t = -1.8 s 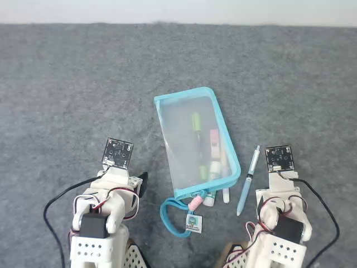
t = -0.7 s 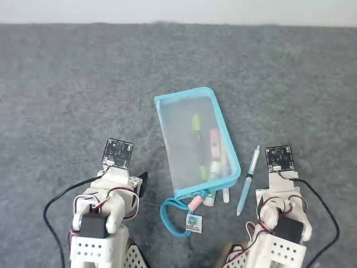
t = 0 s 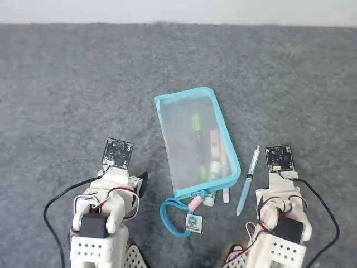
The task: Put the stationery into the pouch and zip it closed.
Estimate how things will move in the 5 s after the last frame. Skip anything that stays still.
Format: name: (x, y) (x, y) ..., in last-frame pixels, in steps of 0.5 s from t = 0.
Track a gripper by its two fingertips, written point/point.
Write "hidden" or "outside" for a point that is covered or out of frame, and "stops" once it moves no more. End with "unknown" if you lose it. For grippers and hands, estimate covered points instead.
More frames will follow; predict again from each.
translucent pouch with blue trim: (196, 142) (196, 142) (196, 142) (196, 142) (196, 142) (196, 142) (195, 141) (193, 139) (191, 137) (189, 135) (186, 130)
left gripper: (147, 172)/(144, 173) (147, 172)/(144, 173) (147, 172)/(144, 173) (147, 172)/(144, 173) (147, 172)/(144, 173) (147, 172)/(144, 173) (146, 172)/(143, 173) (142, 172)/(139, 173) (139, 173)/(136, 173) (136, 173)/(133, 173) (135, 172)/(132, 173)
right gripper: (262, 195)/(266, 194) (262, 195)/(266, 194) (262, 195)/(266, 194) (262, 195)/(266, 194) (262, 195)/(265, 194) (257, 195)/(261, 194) (249, 194)/(253, 191) (236, 187)/(243, 183) (223, 181)/(232, 175) (210, 175)/(222, 168) (201, 175)/(214, 167)

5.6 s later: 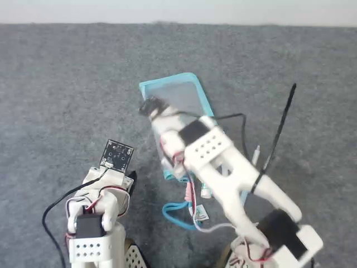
translucent pouch with blue trim: (182, 125) (183, 125) (183, 124) (183, 124) (184, 124) (181, 109) (180, 99) (181, 99) (181, 97) (180, 90) (177, 85)
white and green glue stick: (208, 176) (209, 176) (210, 176) (210, 176) hidden hidden (217, 176) stops
right gripper: (189, 175)/(204, 166) (189, 185)/(203, 174) (188, 194)/(202, 183) (191, 193)/(200, 186) (195, 186)/(200, 181) (199, 164)/(205, 161) (202, 152)/(207, 150) (201, 154)/(207, 152) (200, 151)/(206, 150) (203, 134)/(210, 132) (195, 131)/(206, 126)

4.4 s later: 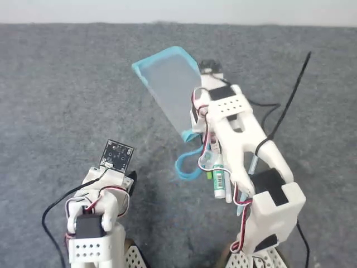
translucent pouch with blue trim: (181, 92) (176, 85) (177, 85) (177, 85) (177, 85) (177, 86) (174, 86) stops
black marker with green ends: (205, 146) (204, 146) (204, 146) (204, 146) (204, 146) (204, 146) (206, 146) (205, 147) (205, 147) (201, 151) (201, 152)
left gripper: (135, 171)/(132, 172) (135, 171)/(132, 172) (135, 171)/(132, 172) (135, 171)/(132, 172) (135, 171)/(132, 172) (135, 171)/(132, 172) (134, 162)/(131, 163) stops
right gripper: (205, 136)/(211, 134) (195, 129)/(206, 124) (192, 140)/(207, 132) (196, 136)/(208, 131) (198, 136)/(208, 131) (200, 140)/(208, 136) (199, 139)/(206, 135) (193, 143)/(203, 138) (194, 143)/(203, 138) (197, 146)/(204, 140) (197, 145)/(203, 140)

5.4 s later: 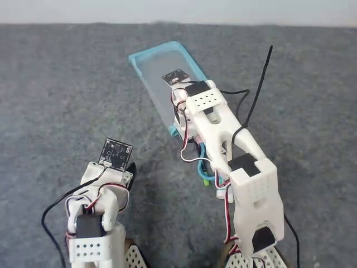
translucent pouch with blue trim: (173, 87) (173, 87) (174, 85) (177, 97) (176, 101) (174, 100) (178, 97) (185, 96) (197, 104) (204, 111) (210, 119)
left gripper: (134, 162)/(131, 163) (129, 161)/(126, 161) (122, 149)/(119, 149) (156, 146)/(128, 138) (169, 144)/(148, 135) (169, 138)/(162, 134) (167, 135)/(163, 134) (167, 135)/(164, 134) (168, 135)/(165, 134) (177, 141)/(174, 141) (181, 145)/(178, 143)
right gripper: (196, 144)/(203, 139) (194, 135)/(200, 131) (191, 124)/(197, 121) (189, 131)/(194, 127) (184, 145)/(190, 141) (182, 156)/(188, 151) (190, 162)/(195, 158) (198, 170)/(203, 165) (204, 169)/(210, 164) (204, 153)/(209, 148) (196, 166)/(201, 162)

